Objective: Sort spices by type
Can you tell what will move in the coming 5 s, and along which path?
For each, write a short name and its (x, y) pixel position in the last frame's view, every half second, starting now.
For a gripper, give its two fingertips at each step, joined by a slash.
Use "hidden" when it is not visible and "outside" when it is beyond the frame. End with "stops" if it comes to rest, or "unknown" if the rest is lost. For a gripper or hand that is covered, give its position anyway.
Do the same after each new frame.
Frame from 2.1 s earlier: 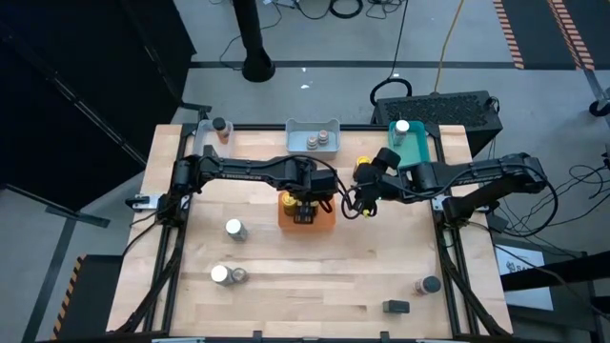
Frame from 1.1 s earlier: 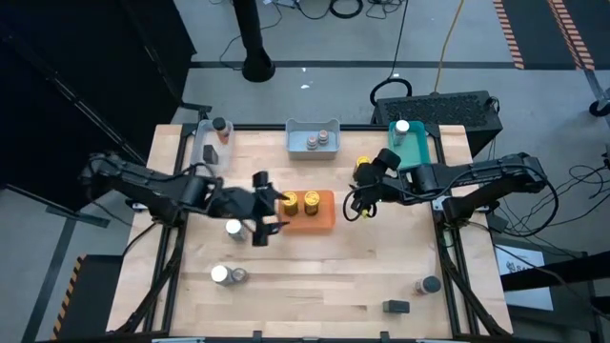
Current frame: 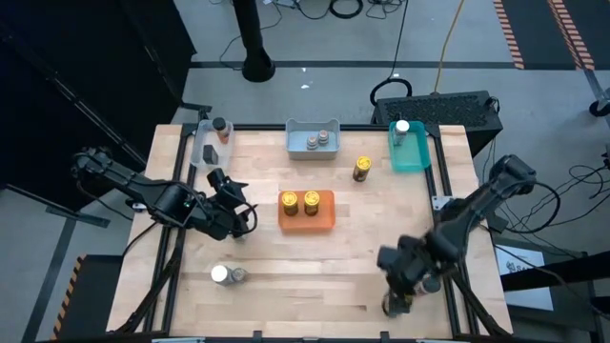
black rectangular spice tin: (396, 307) (396, 307) hidden hidden hidden (369, 284) (327, 234) (300, 212) (289, 202) (289, 198) (298, 214)
robot's left gripper: (249, 185)/(257, 204) (248, 179)/(258, 197) (249, 178)/(259, 197) (249, 178)/(259, 197) (249, 178)/(259, 197) (260, 190)/(266, 211) (280, 203)/(282, 226) (285, 189)/(288, 210) (285, 191)/(287, 206) (285, 191)/(286, 200) (293, 209)/(294, 218)
robot's right gripper: (392, 291)/(395, 273) (405, 321)/(408, 302) (396, 313)/(397, 294) (396, 307)/(397, 289) (399, 306)/(399, 299) (374, 265)/(374, 258) (311, 210)/(310, 203) (295, 201)/(293, 195) (290, 200)/(289, 194) (295, 205)/(292, 187) (313, 204)/(312, 181)

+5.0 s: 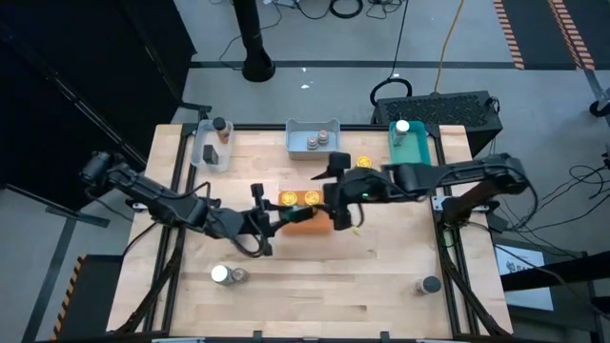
black rectangular spice tin: (298, 214) (298, 224) (302, 221) (307, 217) (310, 212) (313, 203) (316, 194) (318, 190) stops
robot's left gripper: (293, 209)/(294, 218) (295, 217)/(295, 227) (304, 208)/(304, 218) (309, 206)/(309, 216) (310, 205)/(310, 219) (305, 193)/(307, 206) (301, 192)/(304, 205) (300, 181)/(305, 196) (305, 174)/(307, 190) (299, 179)/(301, 195) (309, 179)/(310, 200)
robot's right gripper: (313, 204)/(312, 181) (318, 219)/(319, 195) (317, 227)/(316, 202) (314, 222)/(314, 202) (314, 215)/(314, 208) (319, 205)/(320, 198) (326, 198)/(327, 191) (327, 194)/(328, 187) stops

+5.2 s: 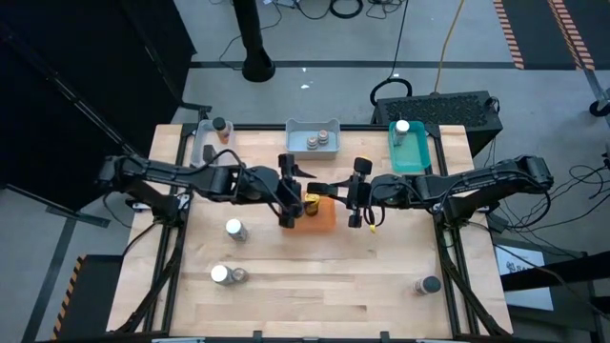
black rectangular spice tin: (318, 189) (319, 187) (319, 180) (275, 151) (230, 152) hidden hidden hidden hidden hidden hidden
robot's left gripper: (315, 176)/(315, 199) (321, 176)/(319, 195) (317, 178)/(317, 187) (278, 142)/(282, 150) (233, 126)/(240, 129) (225, 138)/(232, 141) (211, 147)/(219, 149) (211, 144)/(218, 146) (211, 146)/(219, 148) (209, 147)/(219, 149) (207, 150)/(217, 152)
robot's right gripper: (329, 193)/(330, 187) (329, 193)/(330, 187) (329, 194)/(331, 183) (334, 189)/(338, 176) stops

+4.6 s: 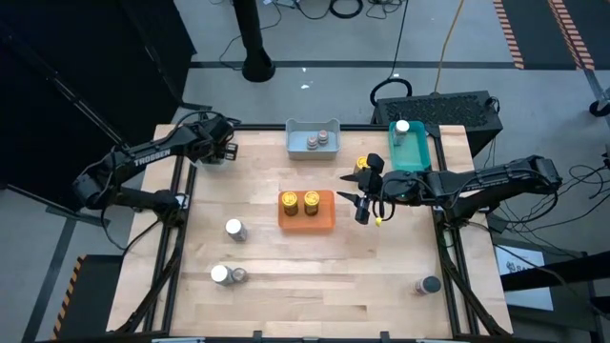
robot's left gripper: (209, 147)/(219, 149) (208, 149)/(218, 152) (204, 146)/(218, 150) (232, 138)/(244, 147) (258, 179)/(262, 195) (260, 184)/(263, 201) (260, 186)/(263, 202) (246, 214)/(246, 230) (231, 216)/(232, 234) (236, 217)/(237, 238) (237, 224)/(236, 239)
robot's right gripper: (337, 191)/(341, 179) (337, 191)/(341, 179) (337, 191)/(341, 179) (341, 177)/(347, 167) (331, 192)/(336, 181) (346, 237)/(350, 226) (373, 270)/(380, 261) (361, 252)/(365, 240) (354, 239)/(358, 227) stops

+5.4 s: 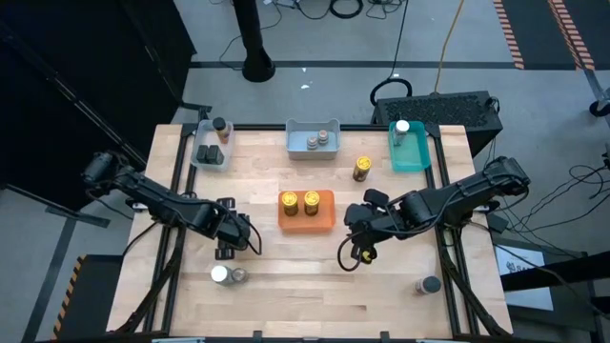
white-capped spice bottle: hidden hidden (283, 235) (294, 225) (296, 220) (304, 221) (324, 231) (334, 242) stops
robot's left gripper: (236, 225)/(236, 237) (251, 223)/(250, 237) (285, 223)/(283, 238) (295, 217)/(294, 231) (300, 215)/(299, 230) (301, 213)/(300, 233) (302, 216)/(300, 237) (321, 231)/(317, 254) (333, 227)/(330, 249) (335, 231)/(330, 252) (339, 235)/(334, 255)
robot's right gripper: (348, 234)/(352, 221) (333, 225)/(337, 212) (302, 234)/(303, 213) (300, 232)/(301, 212) (300, 232)/(302, 211) (306, 229)/(307, 217) (327, 233)/(329, 221) (327, 250)/(328, 237) stops

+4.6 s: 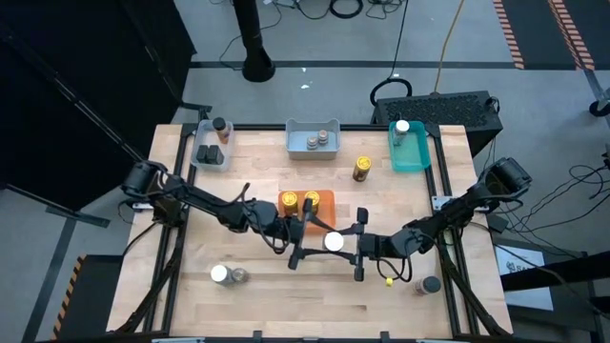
white-capped spice bottle: (334, 242) (332, 242) (322, 235) (314, 228) (320, 222) (346, 195) (373, 169) (389, 153) hidden hidden hidden
robot's left gripper: (335, 232)/(331, 252) (339, 236)/(334, 254) (333, 228)/(331, 243) (318, 217)/(319, 232) (318, 216)/(319, 231) (318, 218)/(319, 232) (312, 203)/(316, 224) (289, 181)/(297, 201) (265, 179)/(273, 202) (256, 179)/(264, 202) (256, 179)/(265, 203)
robot's right gripper: (326, 248)/(327, 235) (325, 249)/(326, 236) (327, 248)/(331, 225) (331, 241)/(337, 216) (313, 237)/(319, 212) (313, 230)/(316, 217) (334, 195)/(341, 185) (407, 140)/(419, 140) (408, 136)/(419, 136) (400, 142)/(410, 143) (401, 139)/(412, 141)

